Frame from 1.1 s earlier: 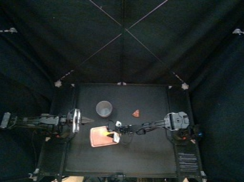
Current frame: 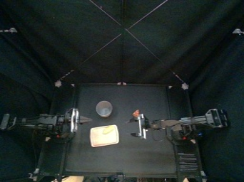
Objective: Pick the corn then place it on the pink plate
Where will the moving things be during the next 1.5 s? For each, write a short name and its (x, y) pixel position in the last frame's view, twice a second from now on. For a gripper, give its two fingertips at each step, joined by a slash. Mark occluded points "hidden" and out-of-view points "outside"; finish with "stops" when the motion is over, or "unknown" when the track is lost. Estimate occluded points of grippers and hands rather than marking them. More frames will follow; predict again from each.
robot's right gripper: (129, 135)/(128, 125) (152, 135)/(149, 124) (153, 136)/(150, 125) (154, 136)/(151, 125)

